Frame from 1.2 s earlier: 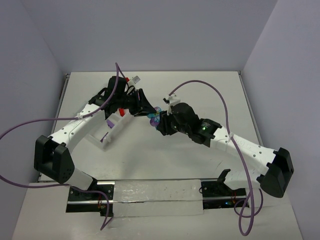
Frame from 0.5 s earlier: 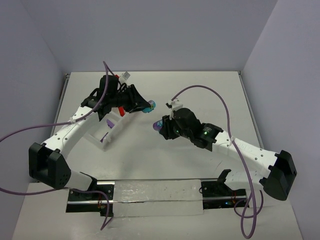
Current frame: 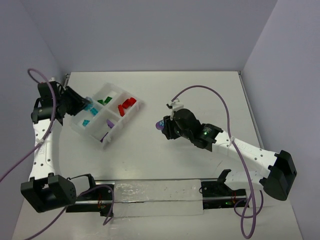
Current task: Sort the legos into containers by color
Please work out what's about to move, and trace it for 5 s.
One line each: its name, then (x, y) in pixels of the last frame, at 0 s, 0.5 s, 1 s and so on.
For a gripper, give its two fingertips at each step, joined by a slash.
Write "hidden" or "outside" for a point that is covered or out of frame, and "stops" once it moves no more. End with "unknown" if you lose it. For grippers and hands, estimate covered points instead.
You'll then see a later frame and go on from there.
rounded teal lego: (88, 104) (85, 116) (85, 118) hidden (86, 118) (86, 118) (86, 118) hidden hidden hidden (86, 118)
rounded purple printed lego: (162, 125) (162, 125) (162, 125) (161, 125) (160, 126) (160, 126) (159, 122) (145, 108) (108, 116) (100, 130) (100, 133)
square teal lego brick: hidden hidden hidden hidden hidden hidden (162, 128) hidden hidden hidden (151, 128)
robot's left gripper: (85, 106)/(89, 102) (83, 118)/(87, 114) (79, 120)/(89, 108) (109, 101)/(120, 96) (147, 122)/(158, 118) (155, 125)/(164, 122) (158, 123)/(162, 121) (144, 108)/(148, 105) (103, 116)/(107, 113) (97, 126)/(108, 118) (109, 110)/(119, 106)
robot's right gripper: (163, 131)/(169, 128) (163, 131)/(169, 128) (163, 131)/(169, 129) (163, 131)/(169, 129) (162, 131)/(168, 129) (162, 131)/(167, 128) (162, 130)/(167, 128) (162, 130)/(167, 128) (162, 130)/(167, 128) (162, 130)/(167, 128) (152, 128)/(157, 126)

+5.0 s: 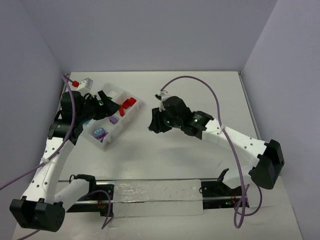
square teal lego brick: (151, 128) (142, 131) (138, 132) (135, 131) (134, 130) (135, 130) (133, 130) hidden (90, 116) (87, 118) (86, 119)
robot's left gripper: (109, 109)/(120, 106) (121, 118)/(130, 122) (126, 122)/(132, 130) (131, 126)/(136, 133) (135, 129)/(139, 133) (136, 127)/(138, 129) (135, 128)/(137, 130) (125, 119)/(128, 120) (89, 110)/(93, 108) (85, 109)/(88, 107) (79, 110)/(92, 101)
robot's right gripper: (150, 127)/(156, 125) (139, 131)/(143, 132) (136, 131)/(140, 133) (133, 127)/(136, 130) (132, 126)/(135, 129) (133, 128)/(136, 131) (133, 124)/(138, 132) (150, 112)/(162, 119) (167, 113)/(182, 118) (170, 116)/(186, 120) (172, 115)/(188, 120)

